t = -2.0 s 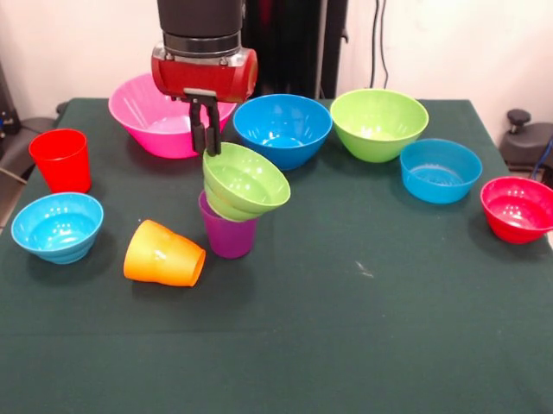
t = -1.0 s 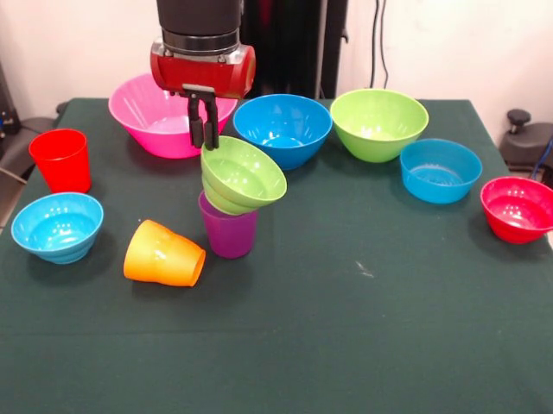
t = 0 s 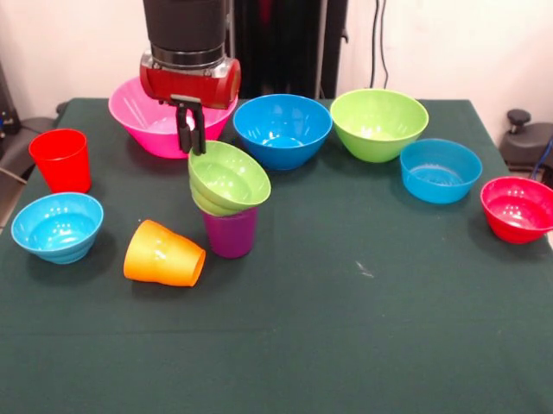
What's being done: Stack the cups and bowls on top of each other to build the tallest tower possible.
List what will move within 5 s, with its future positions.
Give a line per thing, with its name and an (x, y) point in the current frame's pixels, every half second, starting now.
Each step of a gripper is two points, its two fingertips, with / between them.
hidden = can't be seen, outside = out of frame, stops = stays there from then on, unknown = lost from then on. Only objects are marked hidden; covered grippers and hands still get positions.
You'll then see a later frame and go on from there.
gripper: (198, 153)/(198, 153) (192, 160)/(192, 160) (197, 162)/(197, 162) (202, 162)/(202, 162) (200, 171)/(200, 171) (204, 185)/(182, 182) (217, 190)/(188, 185) (219, 190)/(190, 186) (214, 187)/(184, 182) (197, 162)/(164, 156) (199, 120)/(164, 113)

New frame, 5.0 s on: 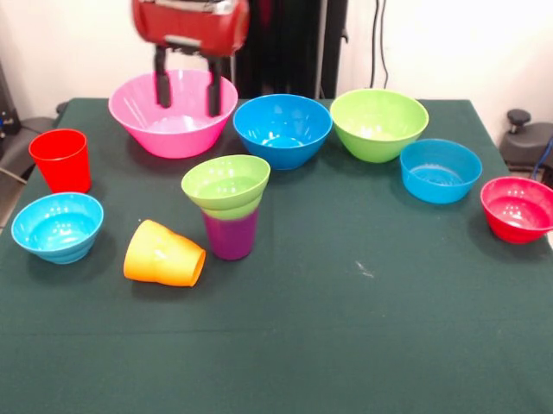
gripper: (215, 114)/(179, 107) (319, 110)/(280, 106) (403, 112)/(367, 108) (427, 141)/(395, 135) (391, 167)/(361, 159) (371, 160)/(343, 152) (395, 143)/(366, 134) (425, 127)/(395, 118) (416, 126)/(387, 117) (387, 140)/(360, 131) (392, 149)/(366, 140)

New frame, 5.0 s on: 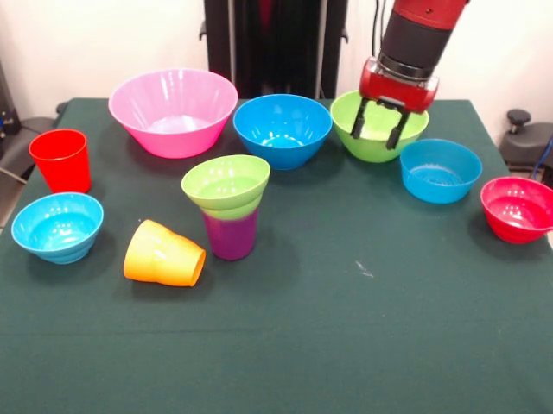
translucent blue bowl: (441, 171) (441, 171) (441, 171) (441, 171) (440, 172) (439, 175) (438, 177) (440, 181) (434, 182) (375, 135) (310, 75)
gripper: (389, 148)/(363, 139) (407, 150)/(381, 142) (427, 155)/(400, 148) (430, 166)/(404, 160) (423, 180)/(397, 175) (421, 183)/(395, 177) (417, 185)/(395, 180) (404, 190)/(403, 189) (400, 186)/(400, 186) (337, 137)/(337, 137) (265, 70)/(265, 70)

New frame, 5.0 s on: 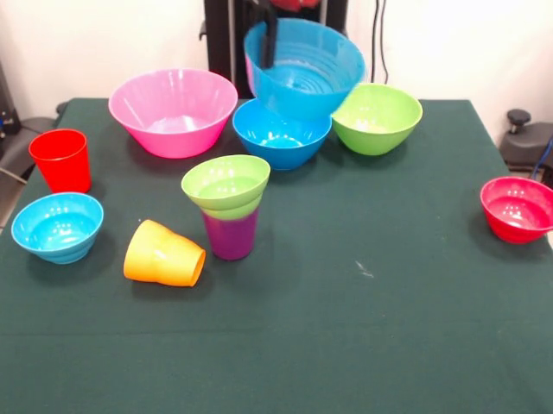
small green bowl: (226, 185) (226, 185) (226, 185) (226, 185) (226, 185) (226, 185) (229, 185) (238, 179) (249, 166) (256, 160) (278, 166)
purple cup: (230, 224) (230, 224) (230, 224) (230, 224) (230, 224) (230, 224) (231, 224) (235, 220) (243, 211) (249, 206) (263, 201)
translucent blue bowl: (303, 69) (266, 62) (232, 102) (239, 109) (253, 113) (259, 119) (256, 125) (255, 128) (254, 131) (257, 125) (262, 122)
gripper: (259, 66)/(259, 66) (222, 63)/(222, 63) (191, 102)/(191, 102) (197, 114)/(197, 114) (216, 114)/(216, 114) (223, 122)/(223, 122) (220, 129)/(220, 129) (219, 133)/(219, 133) (222, 135)/(222, 135) (219, 130)/(219, 130) (222, 125)/(222, 125)

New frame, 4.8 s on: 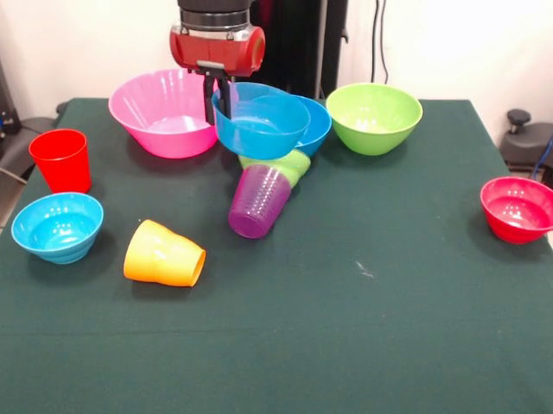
small green bowl: (273, 165) (285, 167) (281, 167) (276, 167) (276, 167) (270, 168) (265, 168) (262, 168) (257, 169) stops
purple cup: (260, 200) (268, 203) (268, 203) (267, 203) (266, 203) (254, 200) (246, 199) (241, 198) (222, 191) (206, 176) (198, 162)
translucent blue bowl: (261, 121) (263, 123) (272, 137) (307, 164) (342, 190) (335, 202) (325, 209) (323, 212) (317, 214) (313, 215) (307, 215)
gripper: (222, 125)/(222, 125) (221, 127)/(221, 127) (230, 143)/(230, 143) (264, 169)/(264, 169) (309, 197)/(309, 197) (294, 209)/(294, 209) (290, 219)/(290, 219) (287, 221)/(287, 221) (292, 228)/(264, 222) (286, 230)/(259, 224) (274, 227)/(246, 221)

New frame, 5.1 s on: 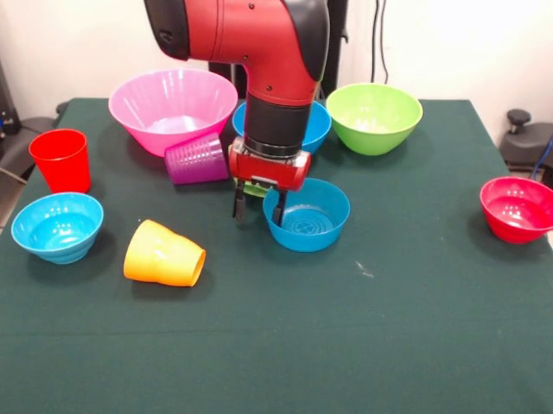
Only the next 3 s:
gripper: (274, 227)/(246, 220) (277, 225)/(248, 217) (280, 210)/(249, 199) (281, 207)/(248, 196) (256, 210)/(224, 199) (256, 212)/(226, 201) (270, 219)/(239, 209)

